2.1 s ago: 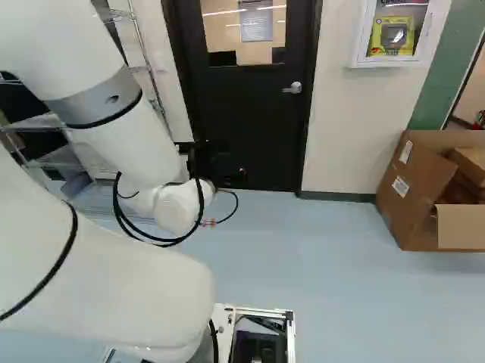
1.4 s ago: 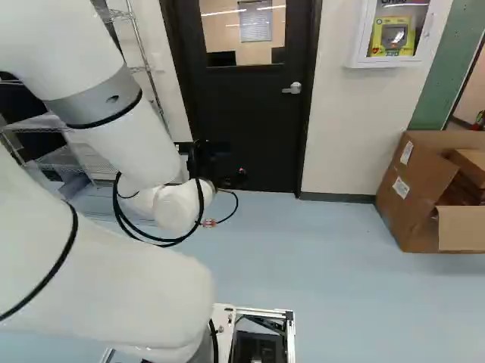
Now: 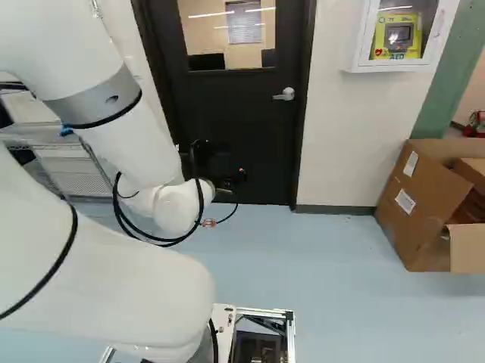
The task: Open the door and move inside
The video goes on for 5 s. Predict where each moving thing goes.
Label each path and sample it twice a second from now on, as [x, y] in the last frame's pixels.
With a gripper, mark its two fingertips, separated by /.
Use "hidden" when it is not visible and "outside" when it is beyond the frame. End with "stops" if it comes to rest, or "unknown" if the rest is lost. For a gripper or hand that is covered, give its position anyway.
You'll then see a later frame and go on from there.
dark door with window: [230, 97] [216, 100] [202, 102] [196, 105] [191, 108] [184, 111] [177, 114] [174, 115] stops
black robot gripper: [242, 172]/[246, 177] [242, 172]/[246, 177] [242, 172]/[246, 177] [242, 172]/[246, 177] [242, 172]/[246, 177] [242, 172]/[246, 177] [242, 172]/[246, 177] [243, 170]/[246, 175] [243, 166]/[246, 171] [243, 161]/[246, 166] [243, 148]/[246, 153]

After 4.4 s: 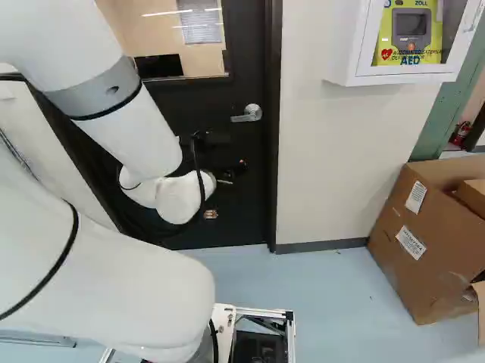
black robot gripper: [243, 163]/[246, 169] [243, 150]/[246, 155] [243, 137]/[246, 142] [243, 124]/[246, 129] [244, 114]/[247, 119] [245, 111]/[248, 116] [245, 116]/[248, 121] [245, 124]/[248, 129] [246, 129]/[249, 134] stops

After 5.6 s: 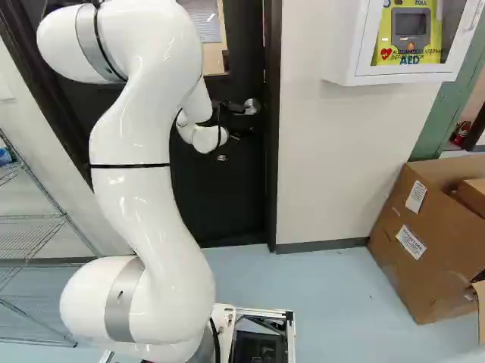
dark door with window: [171, 114] [171, 113] [170, 113] [170, 112] [169, 111] [168, 110] [166, 109] stops
black robot gripper: [246, 129]/[249, 134] [242, 129]/[245, 133] [238, 128]/[241, 132] [234, 127]/[237, 131] [229, 124]/[232, 128] [223, 121]/[226, 125] [221, 119]/[224, 123] [220, 120]/[223, 124] [221, 122]/[224, 126] [223, 124]/[226, 128] [226, 126]/[229, 131]

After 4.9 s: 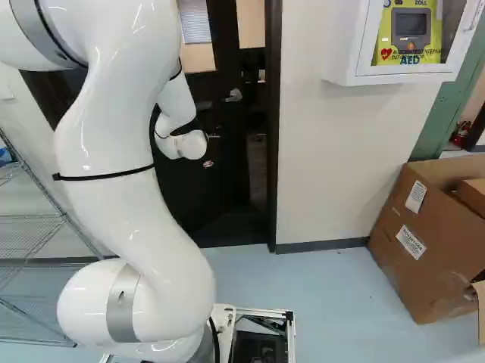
dark door with window: [163, 107] [163, 107] [163, 107] [163, 107] [163, 107] [163, 107] [162, 108] [166, 110] [182, 112] [203, 115] [216, 119]
black robot gripper: [225, 126]/[228, 130] [231, 129]/[234, 134] [239, 135]/[242, 139] [246, 140]/[249, 145] [255, 146]/[258, 151] [261, 149]/[264, 154] stops

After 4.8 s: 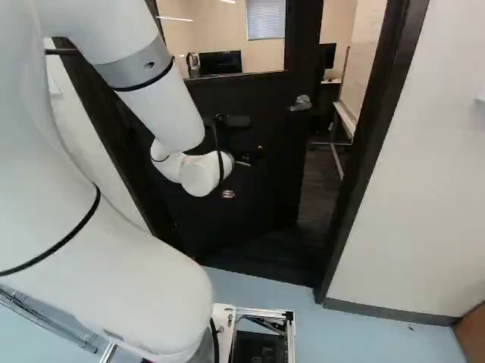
dark door with window: [215, 117] [216, 121] [217, 124] [217, 124] [217, 124] [217, 124] [217, 124] [211, 122] [204, 119] [196, 117] [188, 116]
black robot gripper: [261, 149]/[264, 154] [261, 149]/[264, 154] [261, 149]/[264, 154] [261, 149]/[264, 154] [263, 149]/[265, 154] [262, 147]/[264, 153] [255, 144]/[257, 150] [248, 141]/[249, 145] [241, 137]/[243, 141] [235, 134]/[237, 139] [229, 131]/[231, 136]

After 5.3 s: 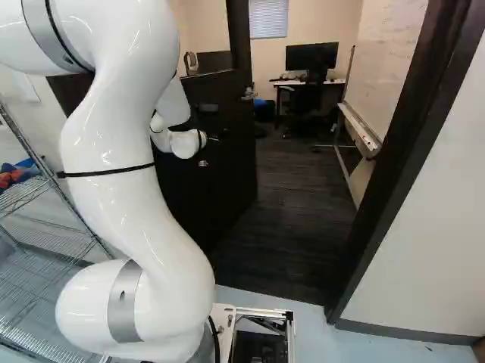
dark door with window: [183, 115] [177, 113] [174, 113] [167, 112] [159, 111] [153, 110] stops
black robot gripper: [227, 130]/[228, 135] [221, 129]/[223, 133] [217, 127]/[219, 132] [212, 125]/[214, 129] [209, 124]/[210, 129] [209, 124]/[210, 129] [213, 124]/[214, 129] [222, 124]/[224, 129] [230, 125]/[233, 129] [239, 126]/[241, 131] [248, 128]/[250, 133]

